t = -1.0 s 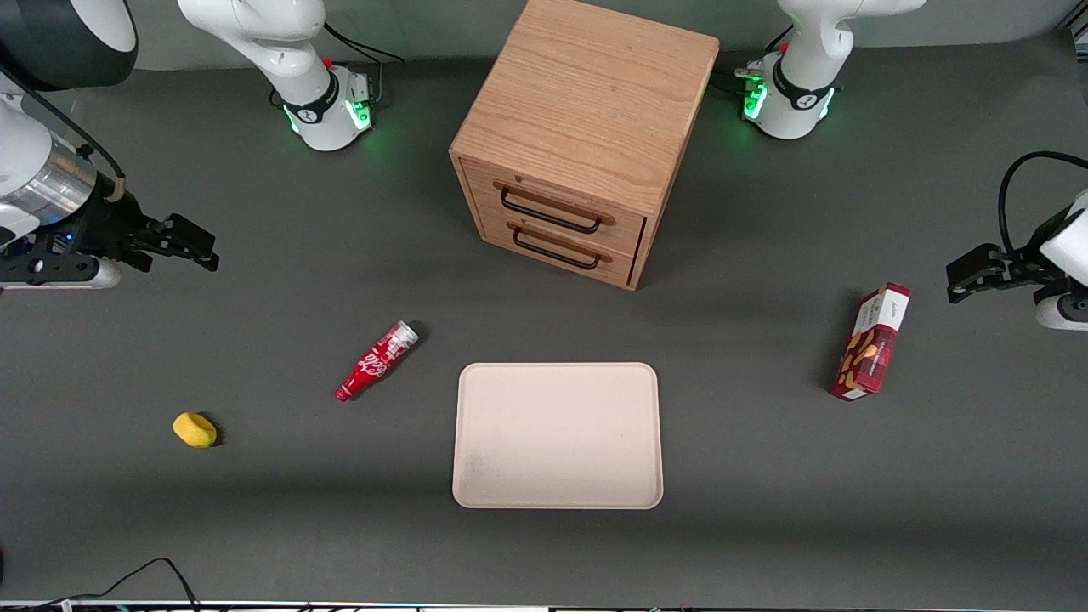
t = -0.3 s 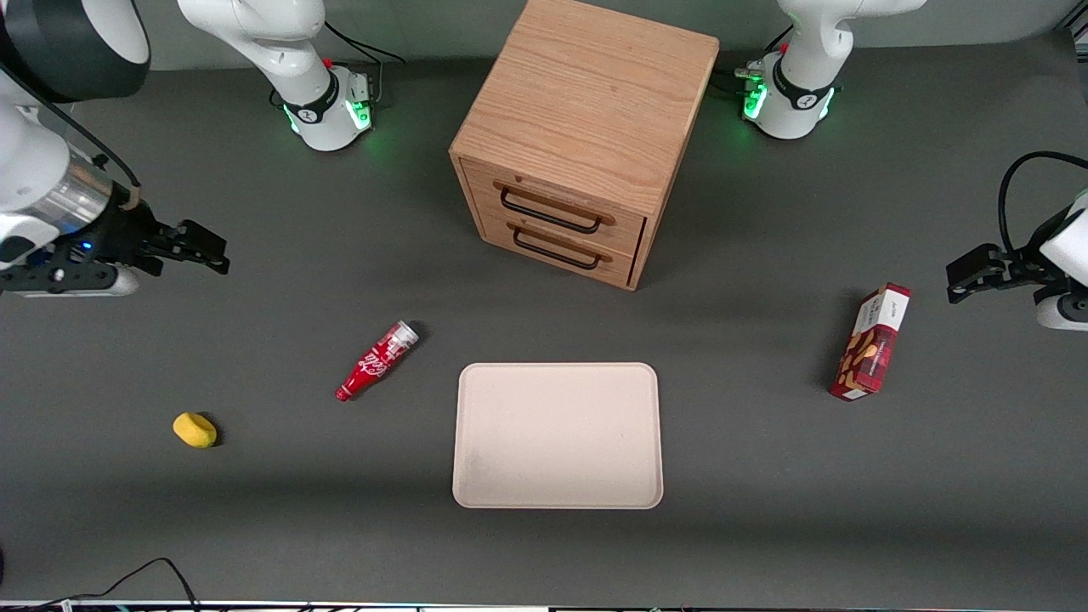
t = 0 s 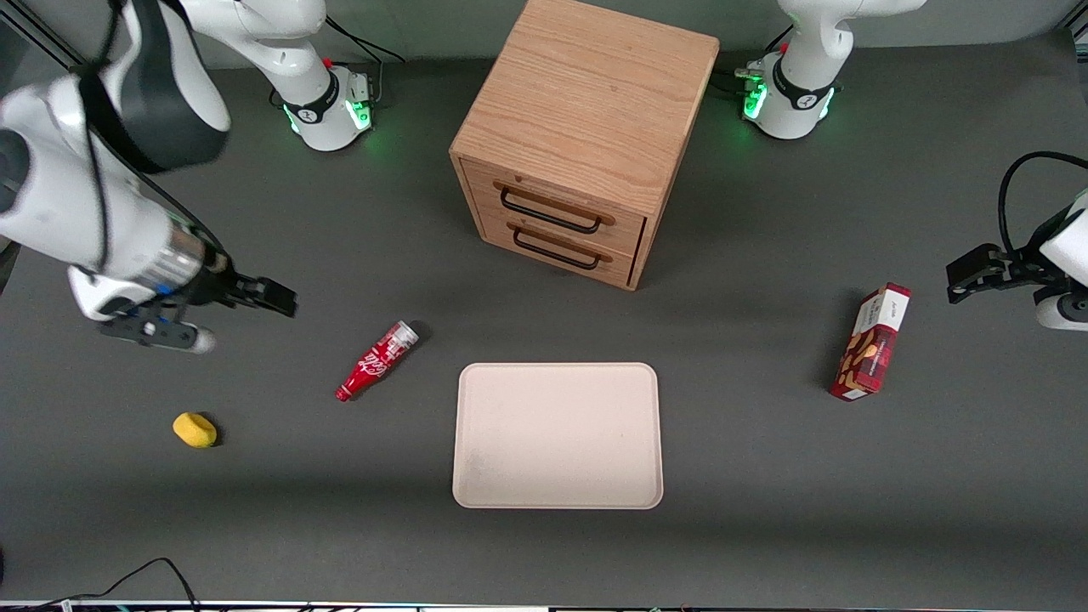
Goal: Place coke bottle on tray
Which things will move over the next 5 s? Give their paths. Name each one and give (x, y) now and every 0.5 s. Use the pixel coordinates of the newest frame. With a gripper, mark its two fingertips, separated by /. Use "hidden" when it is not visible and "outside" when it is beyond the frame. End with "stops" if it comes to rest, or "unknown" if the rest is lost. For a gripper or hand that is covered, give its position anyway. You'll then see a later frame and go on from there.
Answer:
red coke bottle: (377, 360) (377, 360) (377, 360) (377, 360) (375, 365) (344, 390) (390, 417) (452, 438) (476, 428) stops
gripper: (238, 302)/(292, 310) (330, 333)/(367, 362) (368, 343)/(397, 374) (374, 340)/(402, 371) (383, 348)/(398, 365) (343, 372)/(365, 387) (372, 403)/(402, 408) (444, 424)/(471, 424) (464, 415)/(490, 413) (460, 418)/(493, 415) (454, 420)/(499, 417)

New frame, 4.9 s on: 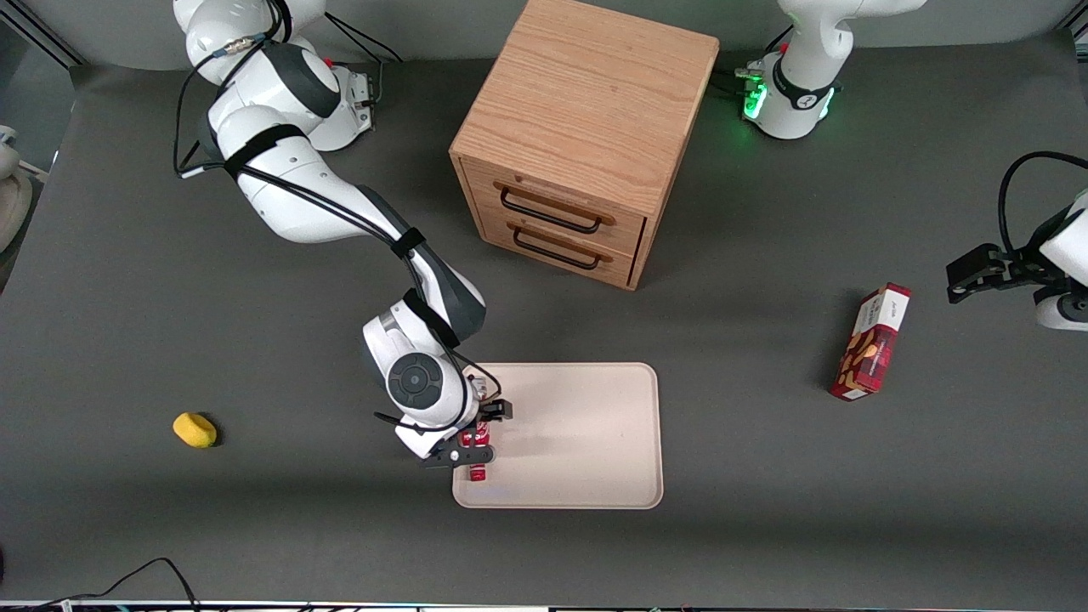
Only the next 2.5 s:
gripper: (454, 420)/(499, 417) (454, 421)/(499, 417) (417, 434)/(467, 433) (292, 381)/(347, 384) (166, 300)/(224, 299) (142, 259)/(205, 258)

